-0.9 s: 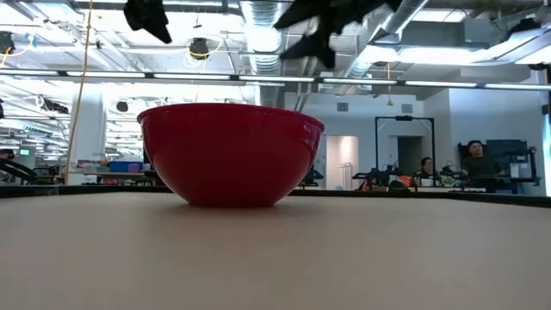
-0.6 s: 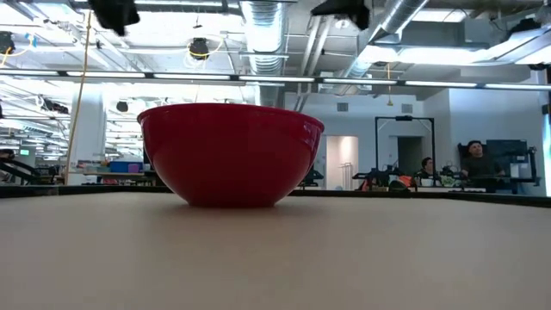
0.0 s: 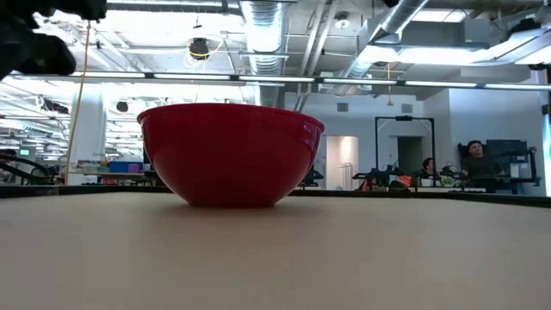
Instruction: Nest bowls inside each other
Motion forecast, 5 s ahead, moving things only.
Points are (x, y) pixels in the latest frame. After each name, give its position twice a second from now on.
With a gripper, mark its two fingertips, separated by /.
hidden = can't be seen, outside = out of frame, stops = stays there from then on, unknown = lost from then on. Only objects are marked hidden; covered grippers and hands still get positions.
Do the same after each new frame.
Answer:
small pink bowl: hidden hidden hidden hidden hidden hidden (76, 98) (182, 53) (226, 89) (231, 118) hidden
robot's left gripper: outside outside outside outside outside outside (59, 73)/(59, 73) (161, 29)/(160, 28) (206, 74)/(206, 74) (221, 99)/(221, 99) (213, 114)/(219, 100)

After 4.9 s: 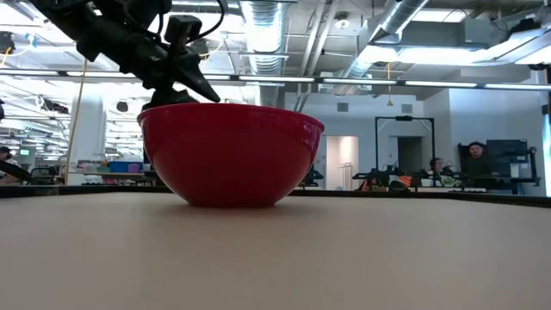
robot's left gripper: (215, 111)/(219, 100) (232, 81)/(237, 60) (209, 20)/(212, 2) (169, 23)/(170, 7) (141, 42)/(139, 26) (129, 56)/(128, 43) (124, 66)/(124, 55) (125, 88)/(126, 76) (132, 88)/(134, 78) (135, 119)/(136, 110) (132, 128)/(134, 121)
robot's right gripper: outside outside outside outside outside/(400, 4) (413, 19)/(414, 43) (437, 53)/(435, 74) (449, 88)/(446, 108) (451, 113)/(448, 131) stops

